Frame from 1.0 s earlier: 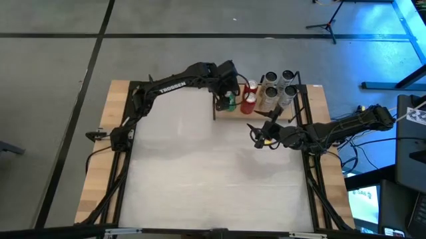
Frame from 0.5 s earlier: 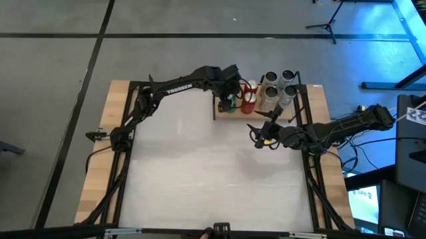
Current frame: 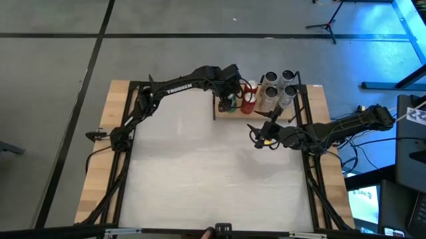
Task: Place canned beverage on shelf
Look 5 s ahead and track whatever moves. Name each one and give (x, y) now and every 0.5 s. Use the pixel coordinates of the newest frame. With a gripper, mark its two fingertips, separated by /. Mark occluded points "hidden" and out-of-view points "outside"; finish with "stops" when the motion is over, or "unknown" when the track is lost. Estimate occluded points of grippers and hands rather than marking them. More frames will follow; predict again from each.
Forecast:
robot's left gripper: (230, 91)/(231, 102) (230, 88)/(232, 103) (231, 82)/(233, 99) (207, 101)/(210, 117) (190, 119)/(191, 136) (184, 132)/(185, 141) (182, 134)/(182, 136) (182, 138)/(182, 139) (174, 140)/(174, 140) (171, 138)/(171, 138) (171, 138)/(171, 138)
robot's right gripper: (248, 124)/(255, 112) (248, 124)/(255, 112) (245, 130)/(251, 117) (244, 142)/(245, 128) (242, 142)/(244, 129) (246, 145)/(248, 136) (259, 147)/(259, 146) (265, 146)/(265, 146) (266, 147)/(266, 147) (266, 148)/(266, 148) (265, 152)/(265, 152)

